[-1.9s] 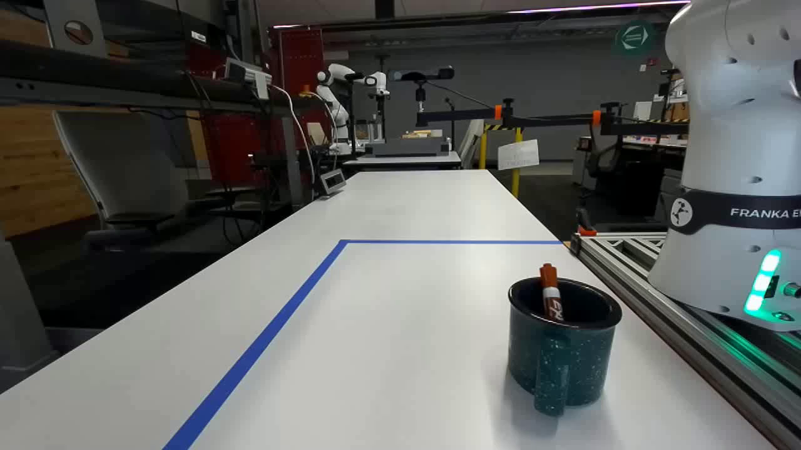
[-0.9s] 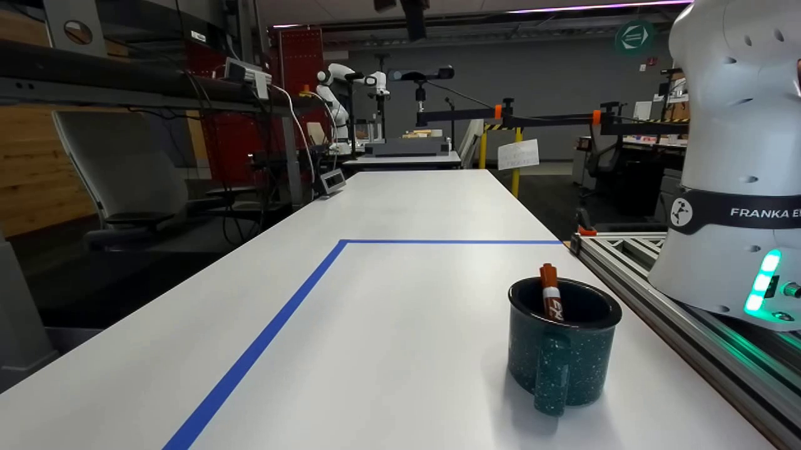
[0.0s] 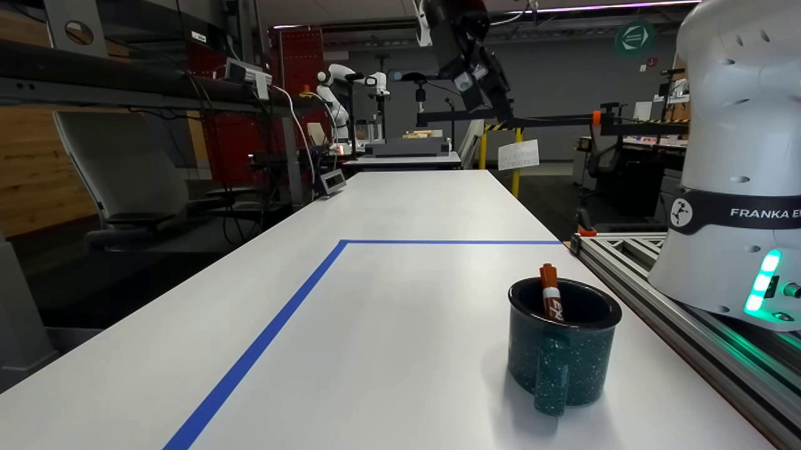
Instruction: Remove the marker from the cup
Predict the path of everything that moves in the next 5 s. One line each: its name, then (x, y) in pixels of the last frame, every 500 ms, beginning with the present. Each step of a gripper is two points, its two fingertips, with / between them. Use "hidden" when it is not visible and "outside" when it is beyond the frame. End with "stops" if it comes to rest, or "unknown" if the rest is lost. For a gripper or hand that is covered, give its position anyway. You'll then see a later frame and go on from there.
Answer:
gripper: (505, 121)/(479, 110) (520, 148)/(494, 136) (515, 149)/(491, 137) (508, 185)/(471, 183) (523, 207)/(472, 213) (534, 221)/(477, 231) (548, 233)/(494, 248) (561, 238)/(510, 254) (559, 243)/(504, 257) (562, 248)/(506, 263) (575, 256)/(522, 274)

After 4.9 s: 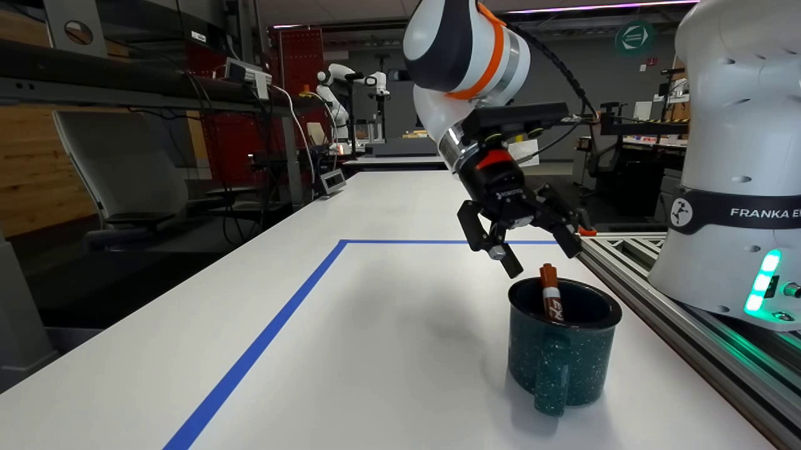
brown and white marker: (556, 316) (556, 316) (556, 316) (558, 316) (561, 316) (562, 316) (576, 319) (560, 318) stops
dark green speckled mug: (563, 342) (563, 342) (563, 342) (563, 342) (563, 342) (564, 343) (573, 349) stops
gripper: (574, 255)/(522, 274) (574, 256)/(522, 274) (583, 252)/(531, 272) (583, 259)/(544, 275) (579, 266)/(555, 276) (577, 268)/(555, 277) (567, 273)/(559, 276) (565, 273)/(564, 274) (571, 270)/(558, 275) (577, 250)/(540, 263) (591, 226)/(559, 238)

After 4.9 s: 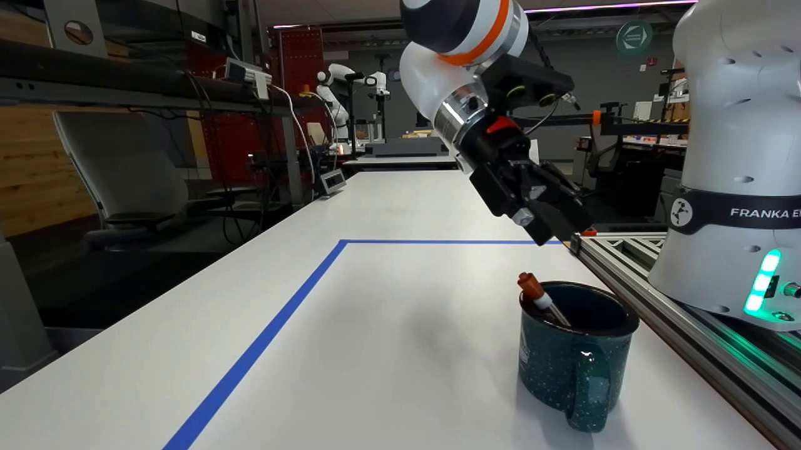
brown and white marker: (562, 321) (562, 325) (562, 325) (562, 325) (562, 325) (562, 325) (562, 325) (566, 328) (567, 329) (565, 325) (566, 299)
gripper: (587, 229)/(551, 241) (607, 220)/(597, 234) (579, 240)/(577, 255) (549, 257)/(550, 273) (544, 267)/(552, 286) (540, 282)/(549, 299) (528, 279)/(535, 298) (531, 291)/(534, 299) (530, 289)/(533, 298) (527, 288)/(529, 292) (526, 268)/(528, 272)

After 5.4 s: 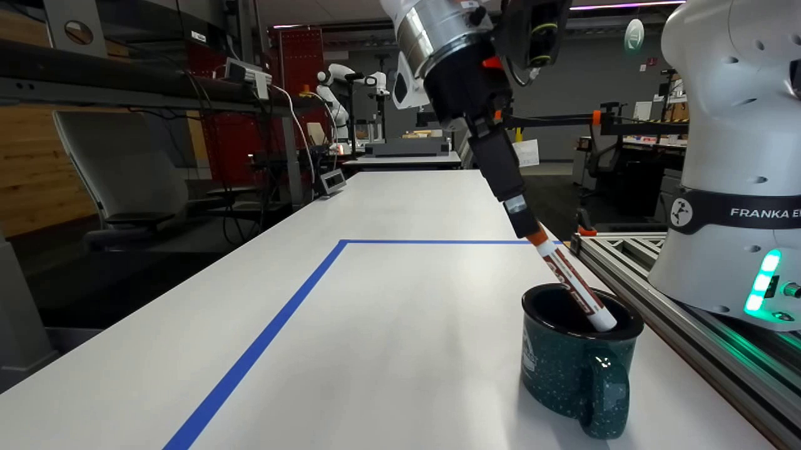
brown and white marker: (567, 276) (514, 225) (468, 207) (470, 250) (456, 291) (446, 310) (431, 315) (417, 318) (405, 321) stops
gripper: (528, 232)/(529, 234) (485, 183)/(481, 182) (448, 175)/(440, 175) (455, 224)/(446, 225) (445, 262)/(435, 265) (436, 290)/(427, 294) (422, 288)/(406, 293) (443, 256)/(410, 268) (457, 228)/(439, 238) (436, 196)/(432, 196) (431, 189)/(432, 187)

